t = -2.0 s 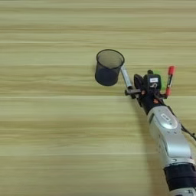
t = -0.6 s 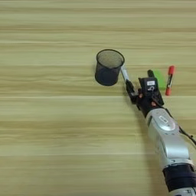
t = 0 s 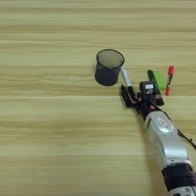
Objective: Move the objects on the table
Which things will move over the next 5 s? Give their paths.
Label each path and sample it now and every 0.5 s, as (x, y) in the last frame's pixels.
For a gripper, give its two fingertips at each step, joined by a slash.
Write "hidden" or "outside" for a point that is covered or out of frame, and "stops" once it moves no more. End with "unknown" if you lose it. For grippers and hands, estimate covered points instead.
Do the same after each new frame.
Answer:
white marker with black cap: (128, 82) (128, 82) (128, 82) (128, 82) (129, 82) (131, 82) (132, 82) (139, 78) (150, 72) (178, 77) (187, 88)
black robot gripper: (122, 84)/(145, 82) (119, 85)/(147, 82) (119, 83)/(146, 80) (122, 82)/(141, 80) (126, 82)/(136, 81) (128, 83)/(134, 81) (129, 84)/(135, 82) (136, 80)/(143, 78) (147, 73)/(153, 72) (175, 79)/(182, 78) (183, 90)/(190, 89)

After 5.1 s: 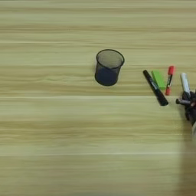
black marker: (155, 88) (155, 88) (155, 88) (155, 88) (155, 88) (155, 88) (155, 88) (155, 88) (154, 88) (153, 88) (147, 87)
black robot gripper: (184, 92)/(191, 91) (183, 91)/(191, 89) (178, 89)/(194, 87) (174, 83)/(194, 82) (157, 88)/(186, 86) (146, 90)/(175, 89) (144, 94)/(173, 93) (143, 94)/(170, 92) (146, 94)/(166, 92) (149, 94)/(161, 92) (146, 93)/(154, 91)

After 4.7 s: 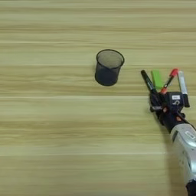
black marker: (152, 88) (143, 86) (136, 84) (134, 83) stops
black robot gripper: (151, 94)/(160, 92) (142, 92)/(150, 90) (134, 90)/(142, 87) (130, 88)/(140, 85) (123, 88)/(139, 84) (115, 88)/(138, 81) (107, 81)/(131, 71) (100, 77)/(124, 65) (96, 76)/(120, 62) (96, 73)/(118, 61) (96, 73)/(116, 60)

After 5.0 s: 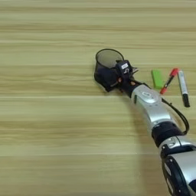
black mesh pen holder: (108, 67) (108, 67) (107, 67) (112, 59) (140, 51) (186, 58) (194, 75) (194, 81) stops
black robot gripper: (96, 73)/(116, 60) (96, 73)/(115, 60) (97, 72)/(114, 60) (101, 64)/(119, 52) (127, 56)/(148, 46) (174, 62)/(188, 55) outside (194, 85)/(194, 79) (192, 84)/(194, 77) (191, 88)/(194, 82) (190, 92)/(194, 87)

